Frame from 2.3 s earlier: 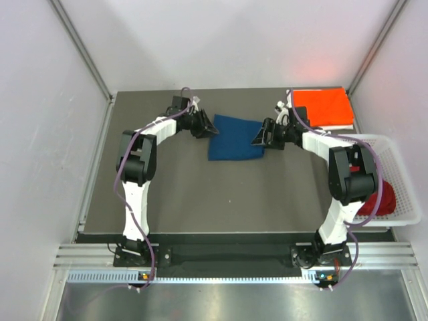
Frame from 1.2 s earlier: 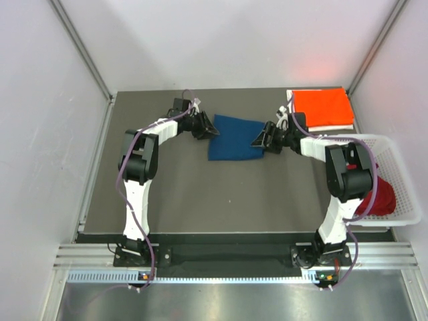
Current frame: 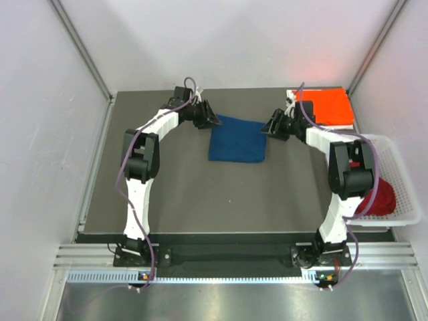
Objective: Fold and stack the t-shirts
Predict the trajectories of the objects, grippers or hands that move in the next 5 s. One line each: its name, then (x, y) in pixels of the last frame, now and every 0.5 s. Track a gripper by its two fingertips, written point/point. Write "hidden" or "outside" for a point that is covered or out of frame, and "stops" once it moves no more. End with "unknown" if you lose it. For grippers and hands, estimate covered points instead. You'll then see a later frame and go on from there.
robot's left gripper: (215, 126)/(220, 123) (221, 121)/(225, 118) (217, 120)/(222, 117) (214, 128)/(219, 124) (213, 128)/(218, 124) (221, 123)/(225, 120) (221, 116)/(225, 113) (213, 118)/(217, 115) (202, 130)/(208, 127) (209, 148)/(215, 146) (212, 150)/(212, 150)
robot's right gripper: (261, 132)/(268, 135) (262, 133)/(264, 134) (264, 130)/(270, 132) (253, 146)/(254, 146) (255, 153)/(256, 154) (256, 153)/(257, 153) (256, 152)/(258, 153) (258, 156)/(262, 157) (259, 154)/(268, 157) (261, 127)/(271, 130) (266, 131)/(266, 131)

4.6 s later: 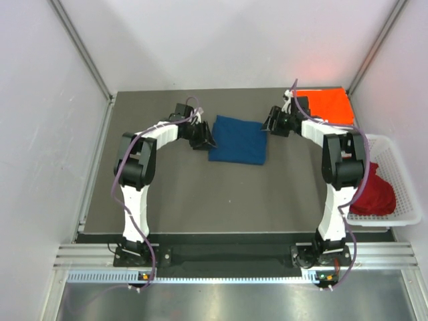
robot's left gripper: (210, 149)/(216, 146) (212, 150)/(212, 150) (206, 156)/(208, 155) (208, 150)/(212, 148) (215, 153)/(218, 151) (210, 149)/(213, 146) (205, 142)/(209, 140) (205, 138)/(208, 136) (205, 138)/(208, 136) (191, 143)/(195, 141) (194, 147)/(198, 145)
robot's right gripper: (261, 129)/(270, 132) (266, 131)/(266, 131) (262, 134)/(268, 136) (256, 139)/(267, 142) (253, 130)/(263, 131) (248, 131)/(258, 131) (248, 127)/(260, 129) (246, 129)/(257, 131) (251, 134)/(258, 136) (259, 138)/(259, 138) (257, 134)/(261, 134)

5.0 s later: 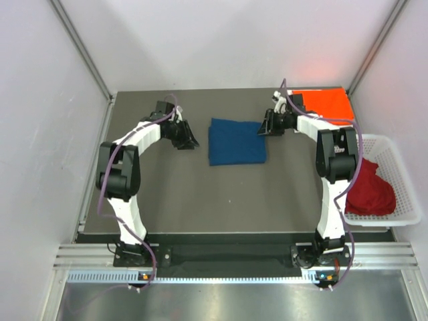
folded blue t-shirt: (237, 142) (237, 142) (238, 141) (248, 137) (262, 132) (280, 120) (300, 111) (311, 106) (313, 104) (315, 102) (318, 100)
robot's right gripper: (257, 134)/(262, 135) (252, 133)/(262, 134) (256, 137)/(256, 137) (266, 126)/(266, 126) (279, 120)/(279, 120) (291, 104)/(291, 104) (315, 91)/(315, 91) (323, 90)/(323, 90) (327, 88)/(327, 88) (327, 87)/(327, 87) (333, 82)/(333, 82)

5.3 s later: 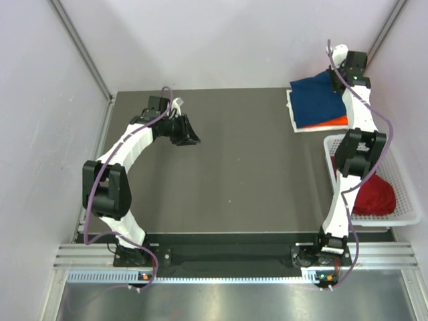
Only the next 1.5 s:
robot's left gripper: (197, 143)/(200, 141) (203, 147)/(207, 146) (203, 139)/(207, 138) (192, 127)/(206, 125)
robot's right gripper: (335, 84)/(335, 84) (330, 88)/(351, 82) (326, 68)/(352, 68) (293, 134)/(312, 138)

